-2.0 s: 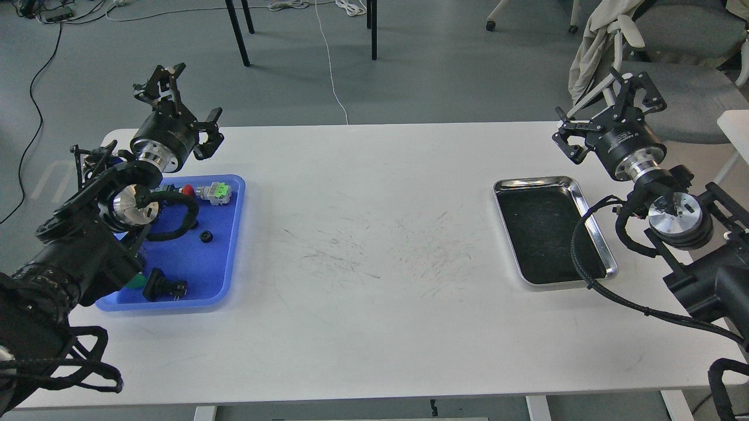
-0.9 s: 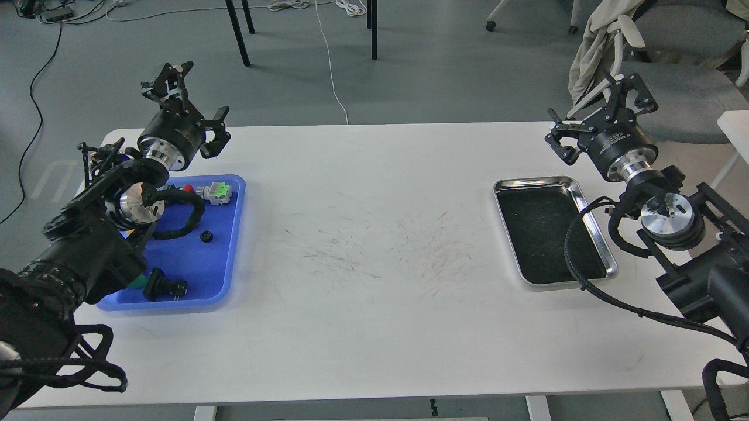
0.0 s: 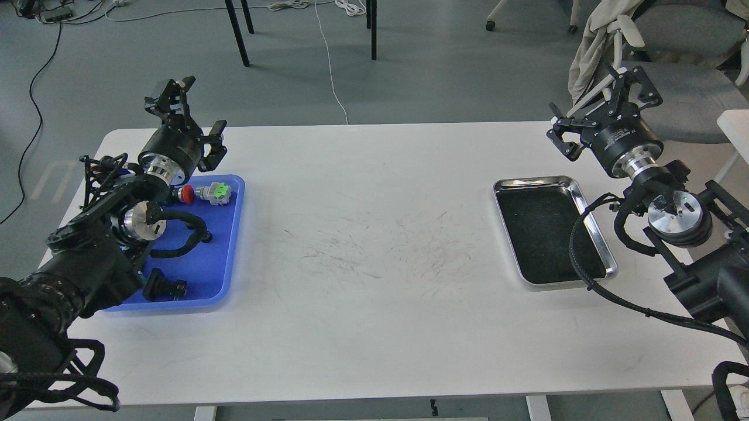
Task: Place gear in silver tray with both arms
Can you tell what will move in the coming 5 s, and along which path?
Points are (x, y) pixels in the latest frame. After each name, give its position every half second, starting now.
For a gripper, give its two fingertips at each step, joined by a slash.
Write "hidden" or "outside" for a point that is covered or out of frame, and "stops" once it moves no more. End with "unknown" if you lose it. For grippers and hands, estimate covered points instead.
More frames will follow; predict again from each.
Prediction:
robot's left gripper: (193, 81)/(223, 120) (150, 59)/(157, 104) (168, 155)/(129, 162) (203, 208)/(162, 197) (203, 217)/(162, 211) (211, 222)/(172, 219) (204, 224)/(183, 222) (197, 224)/(192, 223) (184, 158)/(179, 157) (376, 120)/(372, 118) (454, 187)/(449, 185)
robot's right gripper: (608, 66)/(558, 103) (623, 48)/(570, 90) (625, 53)/(572, 94) (624, 66)/(572, 106) (623, 66)/(571, 107) (621, 72)/(570, 112) (619, 72)/(568, 112) (619, 73)/(569, 113) (619, 72)/(568, 113) (632, 70)/(580, 110) (661, 64)/(606, 105)

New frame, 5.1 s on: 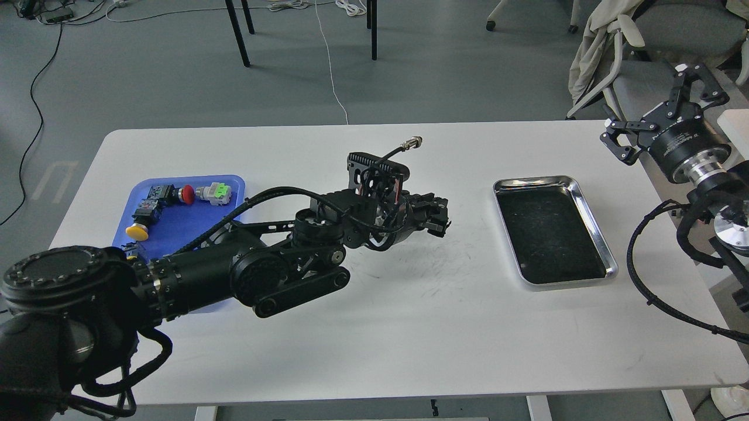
robot's left gripper: (445, 201)/(440, 200) (434, 254)/(428, 252) (438, 270)/(428, 266) (455, 271)/(430, 262) (453, 189)/(412, 196) (261, 58)/(250, 101) (165, 74)/(190, 121) (157, 77)/(190, 121) (156, 83)/(186, 128) (148, 90)/(179, 134) (144, 87)/(175, 131)
robot's right gripper: (667, 62)/(612, 104) (662, 62)/(608, 105) (645, 65)/(592, 107) (643, 71)/(590, 113) (638, 66)/(585, 109) (566, 41)/(526, 94) (458, 64)/(473, 114) (429, 214)/(476, 208) (410, 274)/(454, 258) (420, 287)/(456, 268) (429, 285)/(457, 270)

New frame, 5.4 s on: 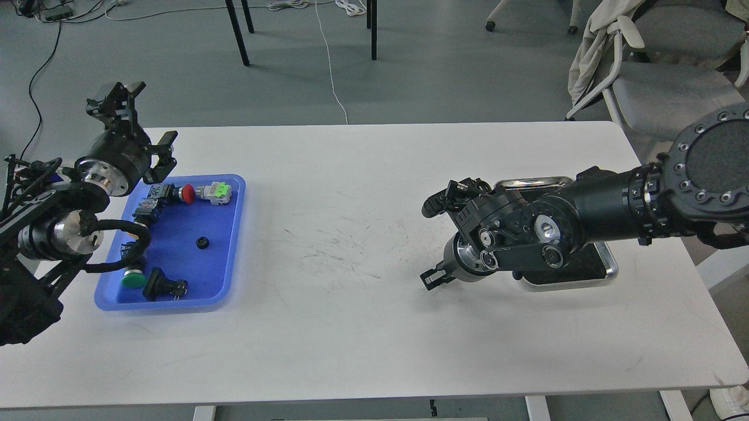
small black gear: (437, 278) (437, 278) hidden hidden hidden hidden hidden (551, 208) stops
robot's left gripper: (142, 86)/(173, 130) (135, 83)/(167, 127) (129, 81)/(162, 126) (117, 82)/(150, 127) (110, 81)/(142, 126) (110, 82)/(143, 127) (111, 82)/(143, 127) (104, 80)/(136, 125) (103, 81)/(136, 126) (86, 70)/(118, 118) (87, 48)/(98, 105)
robot's right gripper: (436, 281)/(455, 270) (447, 277)/(448, 276) (406, 124)/(407, 124) (436, 24)/(437, 25) (557, 87)/(558, 87) (583, 163)/(584, 164) (565, 201)/(570, 203) (552, 209)/(570, 213) (540, 182)/(572, 191) outside/(603, 24) (689, 52)/(626, 90)

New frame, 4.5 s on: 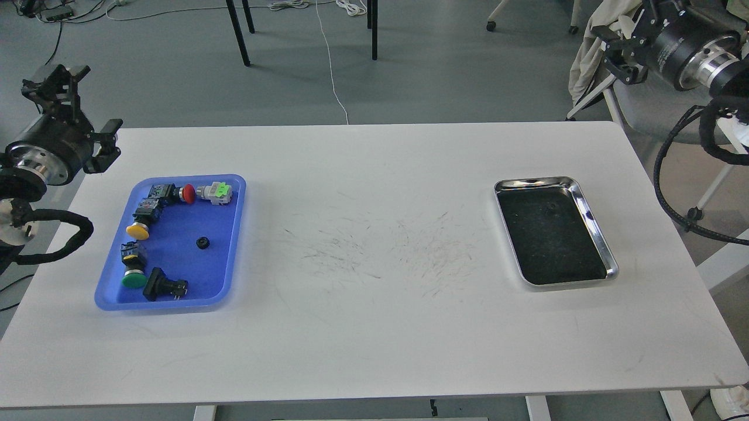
robot's left gripper: (82, 64)/(115, 114) (97, 59)/(103, 114) (217, 182)/(178, 175) (239, 238)/(209, 212) (215, 243)/(184, 221) (216, 248)/(198, 234) (212, 250)/(199, 240) (208, 246)/(205, 244) (200, 161)/(197, 159) (339, 88)/(336, 86) (474, 154)/(471, 153)
robot's right gripper: outside/(607, 18) (685, 64)/(624, 100) (668, 99)/(611, 132) (664, 106)/(607, 139) (658, 112)/(604, 145) (652, 115)/(598, 148) (652, 115)/(598, 148) (651, 116)/(598, 149) (652, 111)/(598, 145) (660, 106)/(605, 140) (671, 103)/(615, 138)

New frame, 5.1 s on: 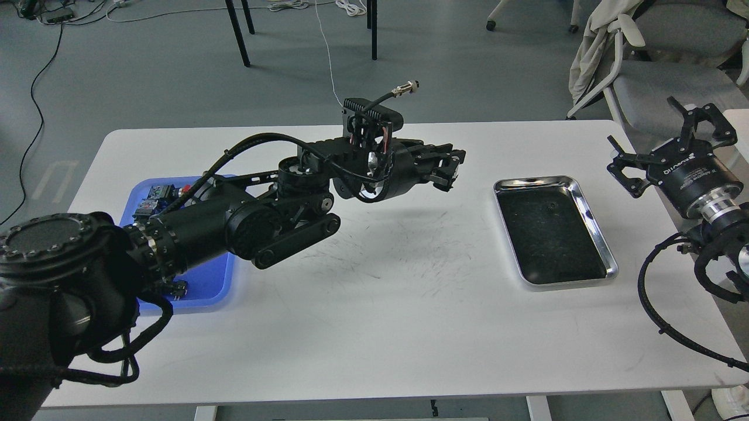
robot's left gripper: (461, 154)/(457, 153) (448, 219)/(445, 217) (441, 254)/(437, 251) (448, 269)/(434, 260) (460, 255)/(422, 241) (395, 91)/(367, 115) (197, 52)/(219, 99) (195, 83)/(219, 128) (191, 86)/(214, 130) (189, 85)/(212, 129) (186, 82)/(210, 126)
robot's right gripper: (673, 102)/(617, 137) (685, 93)/(626, 127) (686, 91)/(626, 125) (682, 92)/(623, 126) (680, 92)/(621, 126) (652, 50)/(596, 96) (501, 52)/(497, 111) (407, 190)/(457, 200) (412, 256)/(458, 246) (408, 272)/(449, 260) (419, 277)/(459, 266)

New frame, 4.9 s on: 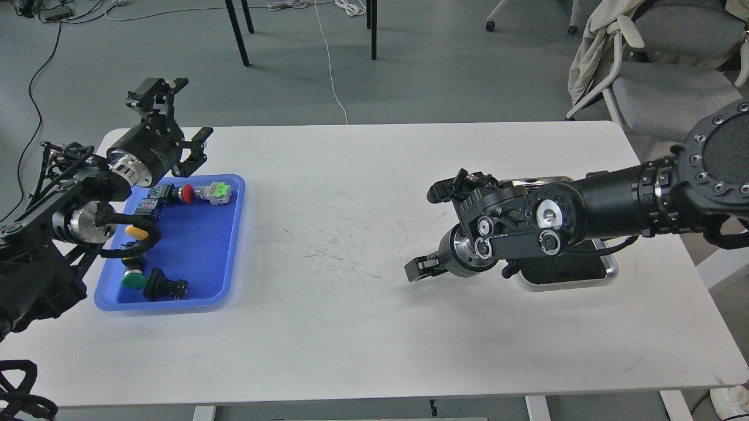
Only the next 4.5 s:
small black gear: (435, 269) (435, 269) (435, 269) hidden hidden hidden (559, 237) stops
robot's left gripper: (186, 82)/(210, 126) (186, 82)/(211, 126) (181, 81)/(205, 125) (177, 80)/(201, 124) (174, 74)/(199, 119) (182, 77)/(205, 122) (183, 80)/(205, 125) (182, 78)/(204, 123) (173, 65)/(197, 110) (218, 62)/(250, 104)
robot's right gripper: (419, 275)/(459, 264) (423, 273)/(456, 265) (435, 267)/(443, 265) (434, 251)/(435, 251) (522, 113)/(523, 113) (572, 210)/(572, 211) (565, 241)/(577, 244) (529, 212)/(568, 225) outside/(640, 17) (657, 53)/(603, 92)

